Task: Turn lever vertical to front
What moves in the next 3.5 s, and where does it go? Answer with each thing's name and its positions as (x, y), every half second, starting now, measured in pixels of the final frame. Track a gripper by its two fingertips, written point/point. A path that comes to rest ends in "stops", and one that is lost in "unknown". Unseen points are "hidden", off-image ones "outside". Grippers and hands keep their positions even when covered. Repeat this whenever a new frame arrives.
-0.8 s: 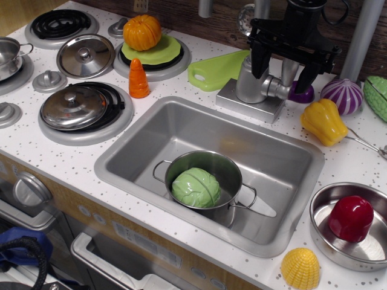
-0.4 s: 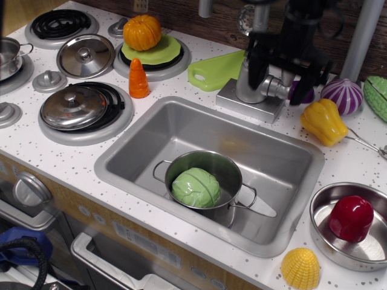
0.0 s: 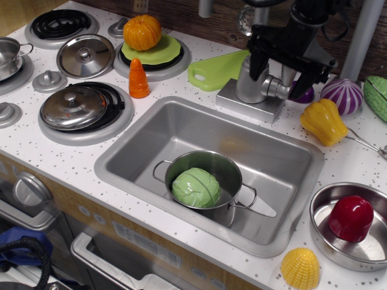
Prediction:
silver faucet lever: (284, 77) (284, 77) (284, 77) (283, 79) (281, 85) (277, 94) (276, 98) (275, 101)
black robot gripper: (255, 80)/(293, 99) (265, 59)/(303, 76) (276, 54)/(306, 67) (279, 60)/(301, 69) (275, 76)/(292, 82) (268, 98)/(284, 102) (270, 106)/(279, 109) (271, 107)/(277, 109)

